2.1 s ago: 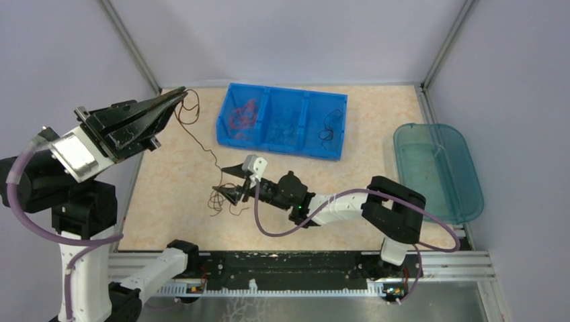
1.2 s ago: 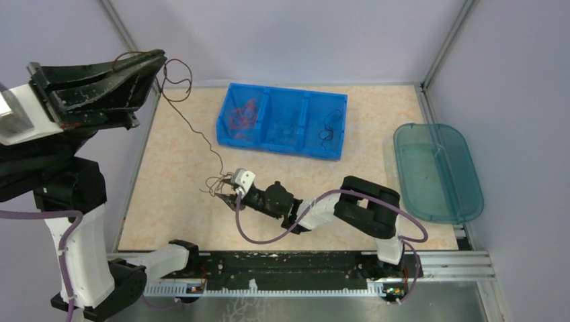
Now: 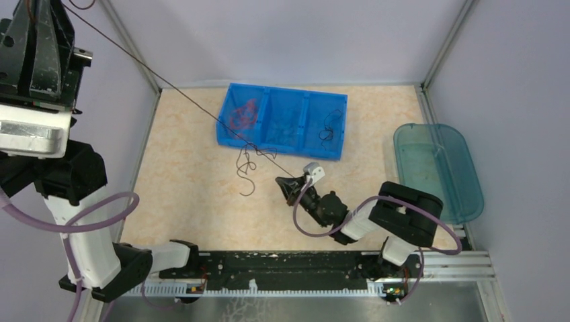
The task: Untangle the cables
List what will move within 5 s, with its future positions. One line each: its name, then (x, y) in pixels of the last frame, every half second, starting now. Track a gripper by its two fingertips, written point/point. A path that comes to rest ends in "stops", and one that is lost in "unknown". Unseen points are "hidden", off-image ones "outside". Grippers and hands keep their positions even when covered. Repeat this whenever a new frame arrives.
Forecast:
long brown cable: (178, 92) (166, 134) (183, 126) (164, 124) (129, 115) (183, 134) (206, 137) (190, 144) (204, 144) (241, 180) (275, 201)
short brown cable: (248, 165) (210, 202) (239, 198) (228, 190) (164, 171) (226, 199) (251, 200) (208, 203) (245, 201) (275, 203) (289, 212)
robot's left gripper: outside (98, 35)/(98, 35) (110, 30)/(110, 30) outside outside (153, 62)/(153, 62) (175, 74)/(175, 74) (174, 76)/(174, 76) (172, 82)/(172, 82) (203, 111)/(217, 128) (234, 161)/(239, 187)
robot's right gripper: (277, 177)/(277, 177) (260, 185)/(272, 169) (259, 203)/(271, 183) (266, 211)/(279, 190) (271, 220)/(283, 196) (236, 178)/(248, 148) (233, 182)/(236, 168) (232, 186)/(236, 168) (218, 184)/(218, 183) (236, 179)/(237, 178) (249, 192)/(249, 192)

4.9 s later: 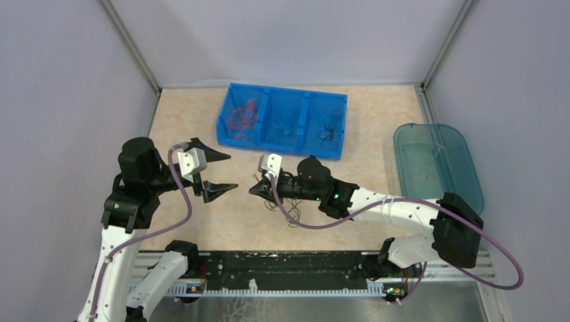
long brown cable: (277, 200) (260, 205) (257, 206) (250, 201) (247, 197) (247, 196) (249, 192) (250, 184) (248, 172) (212, 130) (175, 95)
short brown cable: (290, 212) (277, 211) (269, 211) (261, 203) (257, 201) (256, 200) (261, 193) (267, 186) (274, 189) (284, 196) (289, 193)
robot's left gripper: (231, 157)/(238, 184) (242, 175)/(243, 195) (245, 185)/(245, 192) (241, 178)/(241, 178) (239, 174)/(239, 174) (239, 171)/(239, 171) (237, 169)/(237, 169) (235, 167)/(235, 167) (228, 156)/(228, 156) (186, 89)/(186, 89) (145, 54)/(145, 54)
robot's right gripper: (249, 190)/(249, 190) (247, 199)/(247, 199) (240, 200)/(240, 199) (240, 207)/(245, 180) (248, 183)/(254, 162) (243, 188)/(248, 168) (243, 169)/(245, 165) (255, 172)/(258, 168) (275, 188)/(277, 186) (281, 193)/(284, 190) (281, 194)/(284, 190)

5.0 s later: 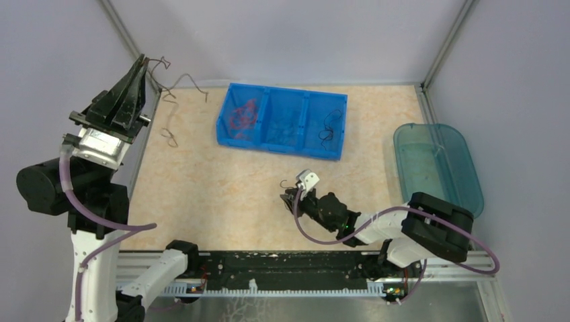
long brown cable: (173, 93) (245, 155) (236, 165) (261, 174) (277, 169) (324, 95) (324, 108) (322, 120) (321, 134) stops
robot's left gripper: (146, 55)/(146, 55) (211, 106)/(211, 106) (223, 129)/(223, 129) (224, 131)/(224, 131) (221, 122)/(230, 144) (214, 117)/(232, 153) (211, 119)/(230, 155) (211, 119)/(230, 155) (210, 119)/(229, 156) (210, 115)/(230, 149) (214, 112)/(233, 141)
robot's right gripper: (281, 194)/(285, 190) (266, 167)/(282, 142) (250, 184)/(258, 155) (232, 177)/(233, 163) (256, 132)/(256, 132) (306, 90)/(307, 90) (314, 94)/(314, 94) (314, 105)/(314, 105) (306, 109)/(322, 103) (309, 93)/(334, 89) (281, 183)/(299, 172)

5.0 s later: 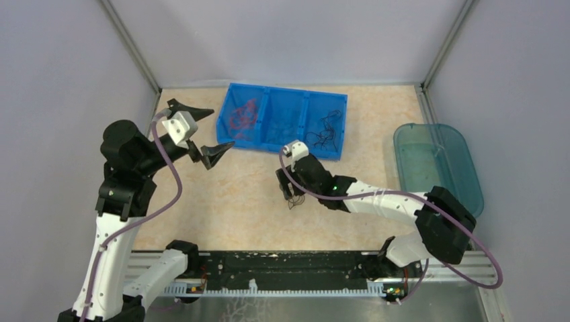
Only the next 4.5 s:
short brown cable: (294, 196) (289, 196) (287, 181) (320, 133) stops
robot's left gripper: (214, 112)/(234, 140) (213, 119)/(233, 144) (215, 122)/(234, 147) (217, 125)/(235, 148) (217, 127)/(236, 148) (213, 126)/(234, 143) (209, 158)/(229, 165) (206, 156)/(228, 160) (200, 153)/(223, 156) (200, 153)/(222, 156)
robot's right gripper: (281, 186)/(299, 175) (288, 198)/(298, 194) (294, 175)/(294, 175) (321, 114)/(321, 114) (326, 109)/(333, 109) (326, 116)/(353, 115) (371, 160)/(397, 170) (393, 161)/(416, 176) (380, 155)/(406, 163) (372, 149)/(399, 153)

